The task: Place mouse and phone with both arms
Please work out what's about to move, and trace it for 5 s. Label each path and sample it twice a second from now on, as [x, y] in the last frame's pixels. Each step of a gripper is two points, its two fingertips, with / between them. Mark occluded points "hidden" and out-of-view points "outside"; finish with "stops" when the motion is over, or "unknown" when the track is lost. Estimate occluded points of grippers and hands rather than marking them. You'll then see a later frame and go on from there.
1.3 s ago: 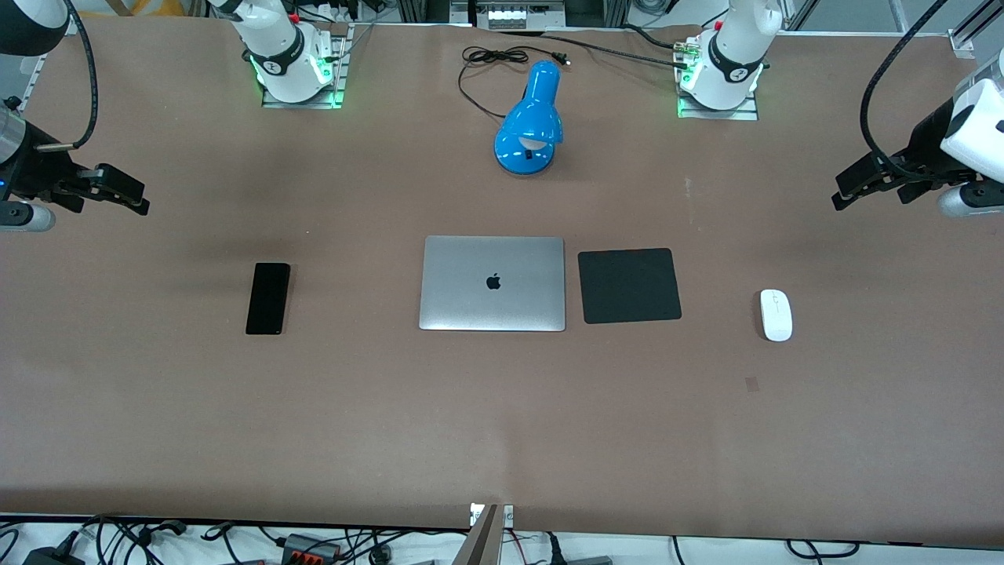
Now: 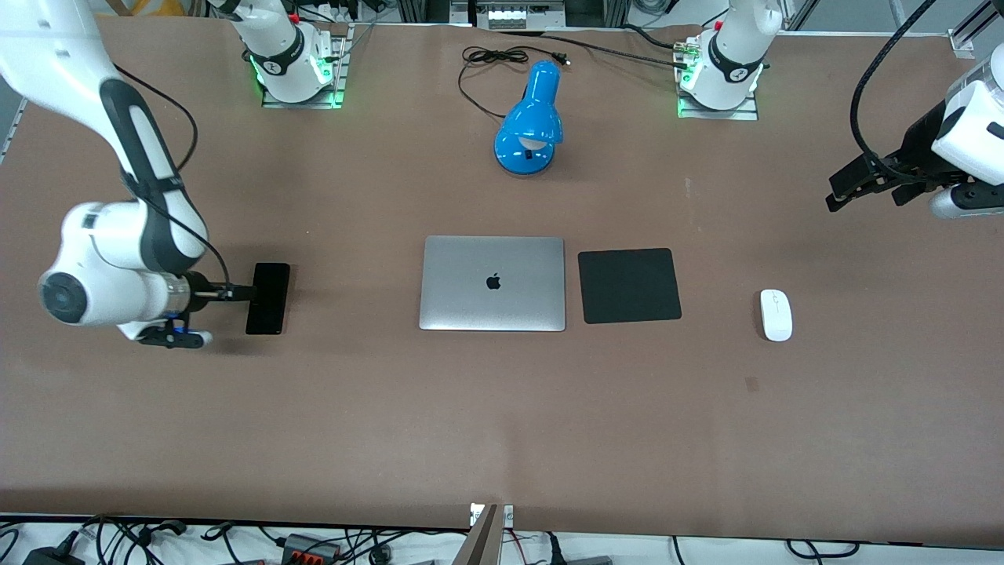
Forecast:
black phone: [268, 298] [268, 298] [268, 298] [271, 298] [314, 295] [352, 291] [366, 291] stops
robot's left gripper: [830, 206]/[891, 201] [827, 200]/[887, 195] [815, 212]/[873, 207] [789, 226]/[841, 218] [793, 302]/[843, 295] [768, 328]/[813, 328] [763, 329]/[804, 329] [762, 329]/[803, 330] [765, 330]/[798, 330] [767, 328]/[792, 329] [759, 325]/[792, 325]
robot's right gripper: [214, 287]/[253, 290] [258, 292]/[296, 297] [247, 293]/[286, 298] [252, 293]/[290, 298] [270, 297]/[302, 299] [346, 286]/[379, 285] [349, 288]/[382, 287] [350, 293]/[387, 294] [258, 302]/[303, 310] [130, 231]/[180, 247] [120, 217]/[171, 233]

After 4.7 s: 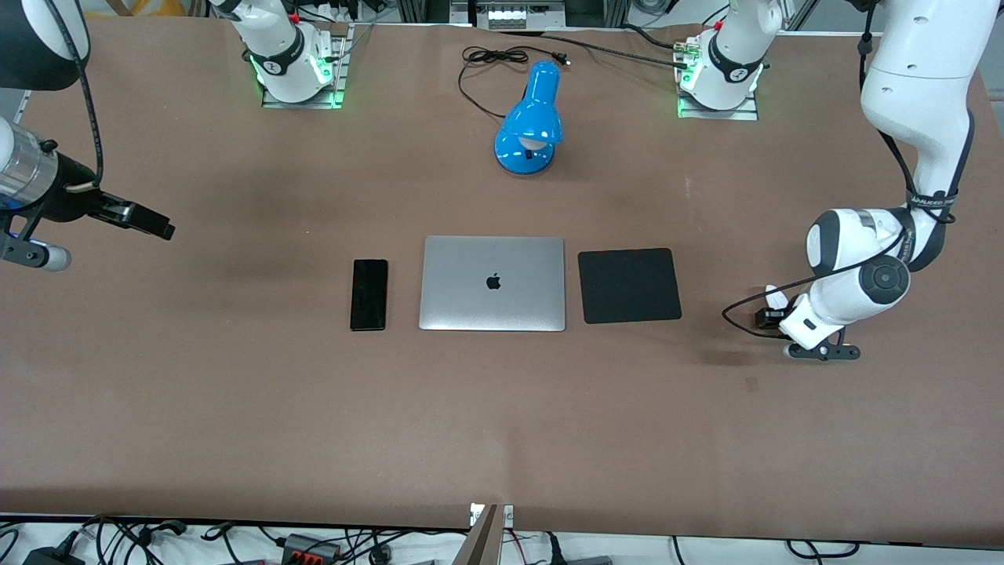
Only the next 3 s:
white mouse: [778, 309] [773, 310] [761, 305] [730, 293] [644, 271] [640, 281] [638, 282]
robot's left gripper: [761, 325]/[793, 326] [759, 325]/[791, 326] [757, 322]/[783, 323] [711, 312]/[740, 314] [623, 285]/[651, 286] [625, 295]/[651, 296] [620, 294]/[658, 296]
robot's right gripper: [116, 218]/[168, 233] [111, 213]/[161, 232] [108, 217]/[160, 232] [100, 212]/[152, 226] [93, 212]/[145, 227] stops

